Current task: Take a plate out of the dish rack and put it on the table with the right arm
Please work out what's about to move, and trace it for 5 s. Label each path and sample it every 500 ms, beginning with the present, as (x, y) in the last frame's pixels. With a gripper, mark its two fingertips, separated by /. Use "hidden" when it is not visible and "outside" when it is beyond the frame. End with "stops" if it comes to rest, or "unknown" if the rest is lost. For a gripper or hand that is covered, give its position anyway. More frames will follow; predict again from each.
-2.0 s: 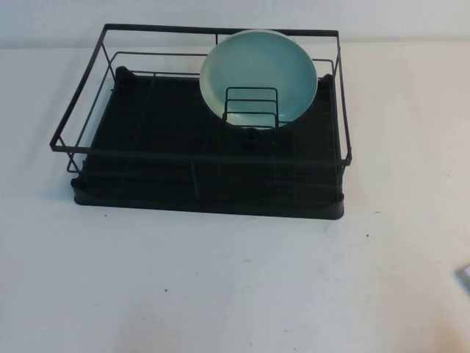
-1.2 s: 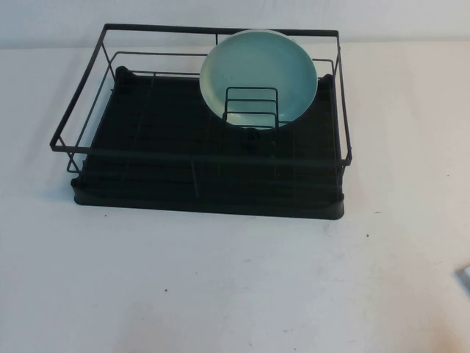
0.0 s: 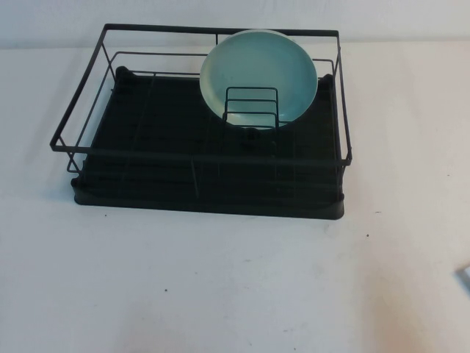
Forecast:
light green plate: (258, 79) (258, 79) (258, 79) (258, 79) (258, 79) (258, 79) (258, 79) (257, 77) (254, 70) (251, 62) (248, 48)
robot's right gripper: outside outside (353, 30)/(353, 30) (304, 43)/(319, 33) (284, 47)/(301, 33) (287, 57)/(305, 43) (288, 56)/(305, 43) (290, 54)/(302, 45) (298, 52)/(303, 48) (298, 52)/(303, 48) (299, 36)/(301, 34)

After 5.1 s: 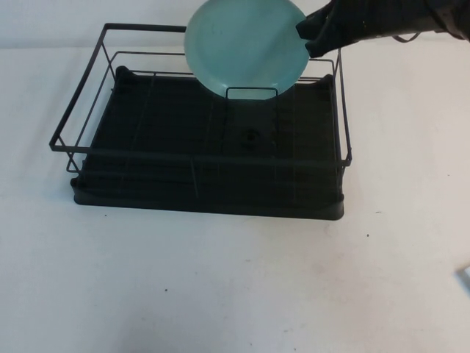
light green plate: (248, 45) (257, 24) (297, 29) (311, 136) (266, 266) (258, 267) stops
robot's right gripper: (299, 30)/(302, 27) outside outside (402, 173)/(403, 173) (337, 260)/(337, 260) (324, 260)/(325, 261) (312, 252)/(336, 255) (354, 253)/(355, 253) outside outside outside

